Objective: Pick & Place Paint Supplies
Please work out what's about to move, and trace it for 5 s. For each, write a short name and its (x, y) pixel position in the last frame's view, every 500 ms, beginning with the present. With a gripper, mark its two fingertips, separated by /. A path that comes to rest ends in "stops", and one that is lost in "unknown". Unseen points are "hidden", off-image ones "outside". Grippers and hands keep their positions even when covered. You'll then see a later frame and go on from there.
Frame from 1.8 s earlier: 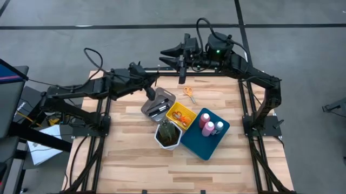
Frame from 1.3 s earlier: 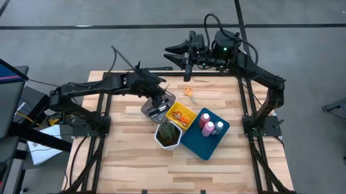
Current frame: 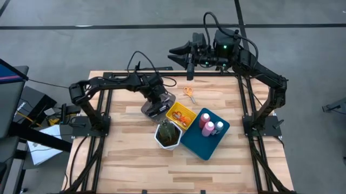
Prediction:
robot's left gripper: (162, 105)/(162, 105) (160, 107)/(160, 107) (161, 107)/(161, 107) (160, 106)/(161, 107) (161, 103)/(161, 104) (157, 88)/(157, 89) (147, 79)/(147, 81) (140, 82)/(141, 83) (142, 84)/(143, 86) (144, 80)/(144, 82) (143, 80)/(144, 82)
robot's right gripper: (169, 56)/(170, 52) (169, 55)/(170, 50) (169, 55)/(170, 50) (169, 55)/(170, 50) (169, 56)/(170, 51) (175, 67)/(177, 63) (189, 79)/(191, 75) (193, 79)/(195, 75) (194, 83)/(197, 80) (207, 81)/(210, 80) (204, 81)/(207, 80)

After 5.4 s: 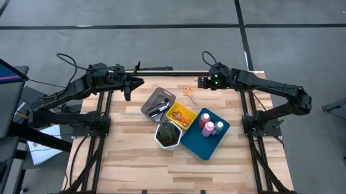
robot's right gripper: (200, 84)/(203, 84) (198, 90)/(201, 90) (193, 90)/(196, 90) (190, 94)/(194, 94) (192, 97)/(195, 96) (191, 98)/(194, 96) (190, 97)/(193, 96) (191, 100)/(194, 99) stops

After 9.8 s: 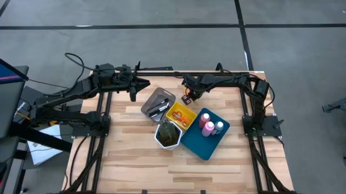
light orange scissors: (190, 95) (190, 94) (191, 93) (191, 90) (189, 95) (183, 105) (180, 110) (180, 111) (180, 112) stops
robot's left gripper: (149, 81)/(150, 83) (149, 82)/(150, 83) (149, 83)/(149, 85) (148, 84)/(149, 85) (149, 87)/(150, 89) (150, 94)/(150, 96) (148, 98)/(149, 100) stops
robot's right gripper: (192, 97)/(192, 97) (195, 93)/(195, 93) (196, 96)/(196, 96) (195, 93)/(195, 93) (193, 99)/(193, 99) (189, 111)/(189, 111) (185, 117)/(185, 117) (184, 114)/(184, 114) (185, 118)/(185, 118) stops

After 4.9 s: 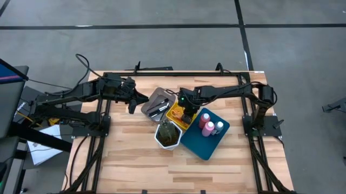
robot's left gripper: (148, 98)/(149, 100) (148, 98)/(149, 100) (148, 98)/(149, 100) (148, 98)/(149, 100) (146, 98)/(146, 100) (145, 97)/(146, 99) (145, 94)/(145, 96) (143, 90)/(144, 92) (143, 88)/(144, 90) stops
robot's right gripper: (185, 117)/(185, 117) (185, 117)/(185, 117) (185, 118)/(186, 115) (183, 111)/(185, 108) (195, 93)/(195, 93) (213, 84)/(213, 84) (214, 92)/(214, 92) (215, 106)/(215, 106) (218, 119)/(218, 119) stops

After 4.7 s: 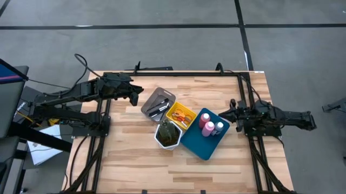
robot's left gripper: (142, 88)/(144, 89) (142, 88)/(144, 89) (142, 88)/(144, 89) (146, 85)/(147, 87) (138, 101)/(138, 101) (132, 109)/(132, 109) (135, 119)/(135, 119) (136, 120)/(136, 120) (138, 122)/(138, 122) stops

